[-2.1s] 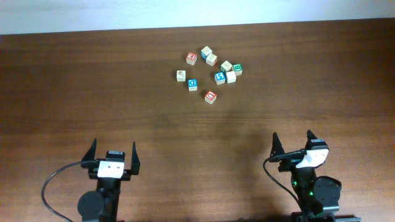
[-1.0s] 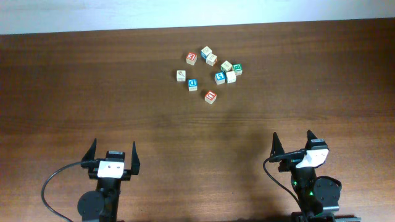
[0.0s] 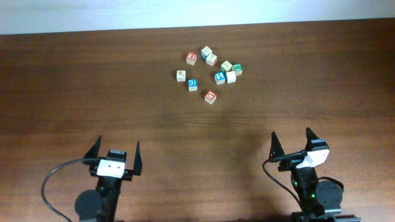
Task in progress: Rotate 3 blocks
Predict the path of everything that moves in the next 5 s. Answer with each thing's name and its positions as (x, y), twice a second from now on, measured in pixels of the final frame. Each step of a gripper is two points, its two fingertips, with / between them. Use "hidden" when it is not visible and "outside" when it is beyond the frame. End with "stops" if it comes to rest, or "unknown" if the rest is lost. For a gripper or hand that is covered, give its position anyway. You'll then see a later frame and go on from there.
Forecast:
red U block: (210, 97) (210, 97) (210, 97) (210, 97) (210, 97) (211, 99) (214, 110) (217, 120) (217, 120) (219, 120) (226, 118)
robot's left gripper: (101, 137)/(136, 142) (94, 111)/(130, 116) (108, 95)/(139, 99) (120, 92)/(148, 94) (112, 89)/(141, 83) (113, 92)/(142, 85) stops
robot's right gripper: (274, 133)/(305, 128) (275, 119)/(307, 114) (263, 100)/(293, 98) (245, 91)/(265, 92) (209, 72)/(226, 78) (208, 88)/(217, 92) (211, 95)/(218, 97) (213, 99)/(223, 100) (212, 110)/(227, 108) (207, 123)/(221, 120) (213, 124)/(221, 122)

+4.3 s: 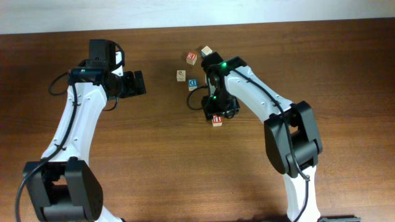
red U block: (217, 120) (223, 119) (229, 117) stops
blue D block: (193, 84) (193, 84) (193, 84) (193, 84) (193, 84) (193, 86) (197, 93) (201, 101) (208, 113) (213, 117) (214, 117)
robot's right gripper: (207, 120)/(223, 116) (210, 123)/(221, 122) (225, 121)/(234, 120) (227, 121)/(239, 120) (206, 70)/(223, 68) (182, 79)/(198, 75) (187, 81)/(197, 80) (194, 90)/(200, 89) (207, 116)/(213, 115) (209, 116)/(216, 115) (208, 116)/(219, 115)

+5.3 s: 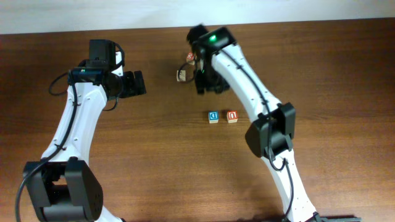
red I block: hidden (231, 77) (230, 77) (234, 79) (240, 82) (244, 92) (248, 103) (244, 114) stops
robot's left gripper: (113, 93)/(142, 86) (113, 93)/(142, 86) (113, 93)/(142, 86) (113, 93)/(142, 86) (113, 93)/(142, 86) (113, 93)/(142, 86) (113, 93)/(142, 86) (113, 93)/(142, 86) (114, 94)/(141, 87) (162, 95)/(164, 95) (194, 108)/(194, 108)
robot's right gripper: (203, 91)/(218, 89) (230, 58)/(244, 57) (225, 75)/(238, 74) (230, 79)/(235, 79) (237, 80)/(242, 80) (251, 84)/(257, 83) (245, 102)/(251, 101) (241, 114)/(247, 114) (238, 114)/(252, 113) (258, 110)/(263, 111) (256, 114)/(257, 114)

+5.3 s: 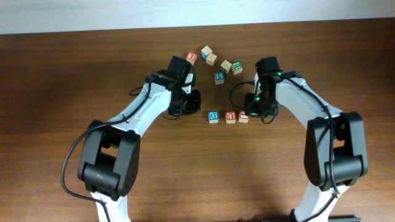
red U block: (231, 117) (229, 117) (223, 118) (218, 118) (215, 118) (215, 118) (214, 119) (211, 119) (208, 119) (208, 119) hidden
blue D block: (214, 117) (214, 117) (212, 117) (209, 118) (206, 118) (206, 118) (205, 118) (202, 118) stops
red I block: (244, 117) (238, 117) (232, 117) (227, 117) (224, 118) (224, 118) (223, 118) (220, 118) (217, 118) (217, 118) hidden
robot's left gripper: (197, 109)/(197, 109) (200, 110)/(200, 110) (202, 111)/(202, 111) (202, 111)/(202, 111) (198, 113)/(198, 113) (194, 112)/(194, 112) (193, 117)/(193, 117) (196, 117)/(196, 117) (177, 98)/(178, 98) (160, 97)/(165, 96) (158, 97)/(163, 96)
robot's right gripper: (250, 113)/(251, 113) (243, 114)/(243, 114) (238, 116)/(238, 116) (232, 112)/(233, 112) (230, 111)/(231, 111) (235, 108)/(235, 108) (228, 117)/(228, 117) (224, 117)/(224, 117) (222, 107)/(224, 108) (211, 120)/(217, 120) (209, 128)/(218, 128)

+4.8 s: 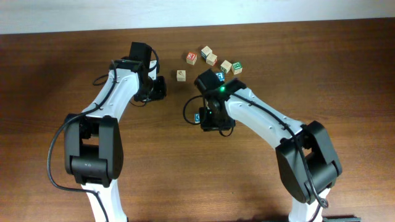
robot's left gripper: (158, 97)/(163, 96) (158, 97)/(163, 96) (158, 97)/(163, 96) (158, 97)/(163, 97) (158, 97)/(163, 97) (162, 103)/(162, 103) (184, 110)/(184, 110) (191, 111)/(191, 111) (176, 115)/(176, 115) (190, 115)/(190, 115) (192, 116)/(192, 116)
robot's right gripper: (207, 128)/(217, 127) (208, 126)/(217, 126) (211, 126)/(221, 127) (215, 125)/(222, 125) (218, 111)/(221, 111) (229, 109)/(231, 109) (225, 114)/(226, 115) (221, 114)/(222, 114) stops

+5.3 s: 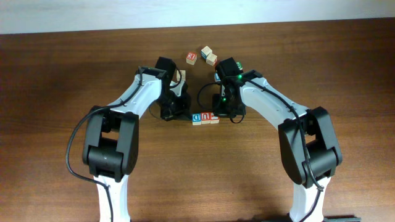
red U block: (206, 118) (205, 117) (204, 116) (204, 115) (202, 114) (200, 114) (198, 115) (197, 119) stops
red I block: (215, 118) (214, 117) (214, 116) (213, 115) (211, 114) (209, 112) (207, 112) hidden hidden hidden hidden
robot's left gripper: (192, 118)/(192, 118) (192, 117)/(192, 117) (191, 115)/(191, 115) (191, 115)/(191, 115) (190, 115)/(190, 115) (188, 115)/(188, 115) (186, 116)/(186, 116) (192, 116)/(192, 116) (182, 109)/(182, 109) (183, 106)/(183, 106) (183, 100)/(183, 100)
robot's right gripper: (220, 114)/(221, 114) (219, 114)/(220, 114) (218, 113)/(218, 113) (217, 112)/(217, 112) (214, 109)/(214, 109) (210, 108)/(210, 108) (201, 107)/(201, 107) (192, 113)/(192, 112) (193, 113)/(193, 113) (197, 110)/(197, 110) (195, 108)/(200, 108)

